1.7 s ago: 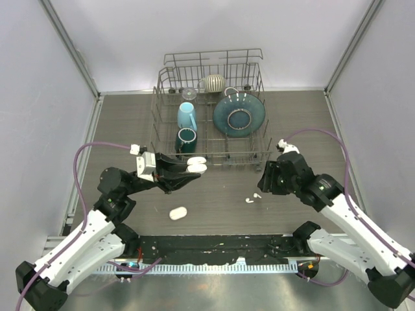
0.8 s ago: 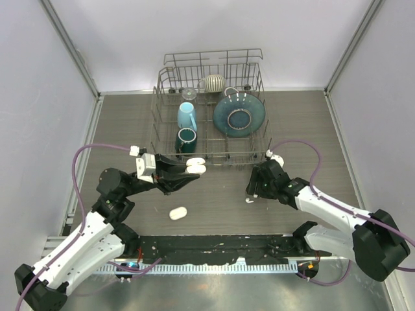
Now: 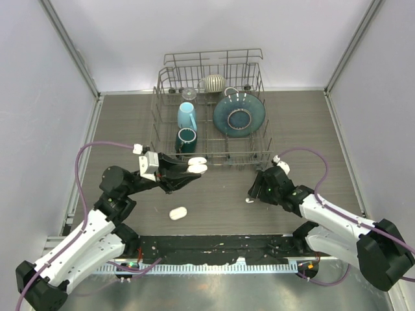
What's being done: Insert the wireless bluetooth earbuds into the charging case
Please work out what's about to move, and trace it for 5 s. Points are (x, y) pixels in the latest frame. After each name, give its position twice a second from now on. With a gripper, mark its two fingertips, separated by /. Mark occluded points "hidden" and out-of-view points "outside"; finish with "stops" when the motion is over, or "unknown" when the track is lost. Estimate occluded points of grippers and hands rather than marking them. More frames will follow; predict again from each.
white charging case: (197, 165) (198, 165) (198, 165) (198, 165) (198, 165) (198, 165) (199, 164) (199, 160) (199, 157) stops
white earbud: hidden hidden (257, 198) hidden hidden hidden hidden hidden (213, 150) hidden hidden
robot's left gripper: (199, 167)/(200, 173) (199, 166)/(201, 173) (200, 166)/(201, 172) (200, 166)/(202, 172) (200, 166)/(202, 172) (200, 166)/(202, 172) (200, 166)/(202, 172) (202, 162)/(203, 168) (200, 158)/(202, 164) stops
robot's right gripper: (250, 193)/(262, 197) (251, 195)/(260, 198) (253, 191)/(263, 191) (252, 195)/(261, 194) (252, 196)/(259, 196) (253, 195)/(258, 194) (253, 193)/(257, 192) (228, 153)/(232, 153) (211, 150)/(216, 148) (205, 152)/(209, 150) (202, 152)/(206, 150)

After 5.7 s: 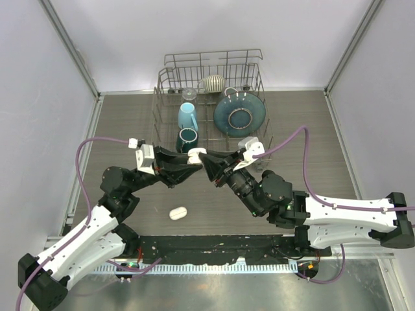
white charging case: (197, 156) (196, 155) (194, 148) (190, 152) (187, 155) stops
robot's left gripper: (199, 158)/(201, 164) (198, 155)/(200, 161) (196, 150)/(198, 156) (192, 152)/(195, 158) (190, 156)/(192, 162) stops
robot's right gripper: (201, 154)/(205, 151) (200, 157)/(204, 155) (194, 169)/(210, 155) (245, 160)/(263, 156) (248, 197)/(263, 195) (237, 200)/(252, 197) (236, 202)/(251, 199) (236, 205)/(251, 203) (237, 205)/(251, 204) (242, 202)/(254, 200) (242, 201)/(251, 199)

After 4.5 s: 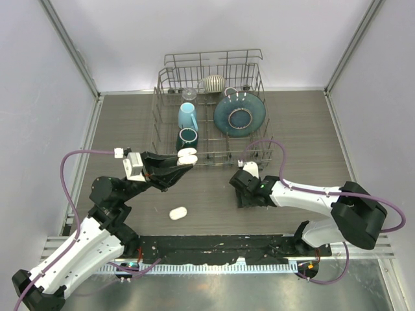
white charging case: (187, 157) (188, 157) (188, 157) (188, 157) (189, 157) (193, 153) (194, 152) (194, 152) (194, 150) (194, 149) (193, 146)
white earbud: hidden hidden hidden hidden hidden (222, 147) (206, 148) (194, 149) (190, 150) hidden hidden
robot's left gripper: (190, 157)/(193, 163) (191, 157)/(193, 163) (191, 157)/(193, 163) (191, 158)/(193, 164) (191, 158)/(193, 164) (194, 154)/(196, 160) (196, 151)/(199, 157) (195, 151)/(198, 157) (194, 149)/(197, 155) stops
robot's right gripper: (242, 202)/(254, 200) (242, 201)/(251, 199) (244, 203)/(254, 200) (244, 202)/(249, 200) (244, 201)/(248, 200) (229, 150)/(231, 151) (201, 145)/(202, 146) (195, 142)/(196, 142) stops

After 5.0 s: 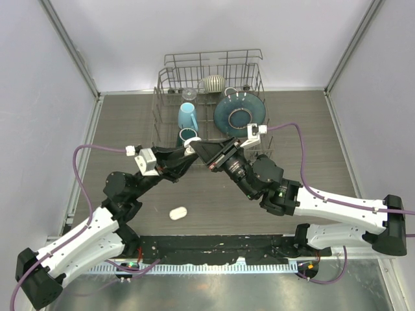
white charging case: (193, 146) (192, 145) (192, 145) (191, 143) (189, 141) (190, 144) (199, 155) (210, 172) (221, 190) (222, 199) (224, 199)
robot's left gripper: (195, 147)/(199, 153) (194, 146)/(198, 151) (194, 145)/(198, 151) (193, 144)/(197, 149) (190, 142)/(194, 147) (190, 142)/(194, 147) (202, 156)/(204, 163) (206, 155)/(208, 162) (222, 187)/(224, 191) (221, 200)/(225, 202) (216, 195)/(228, 197)
robot's right gripper: (192, 143)/(194, 144) (190, 143)/(192, 143) (186, 142)/(195, 143) (179, 141)/(191, 140) (181, 142)/(192, 141) (185, 142)/(195, 139) (195, 114)/(199, 114) (201, 145)/(203, 145) (247, 142)/(253, 143) (247, 150)/(253, 151) (248, 150)/(254, 151)

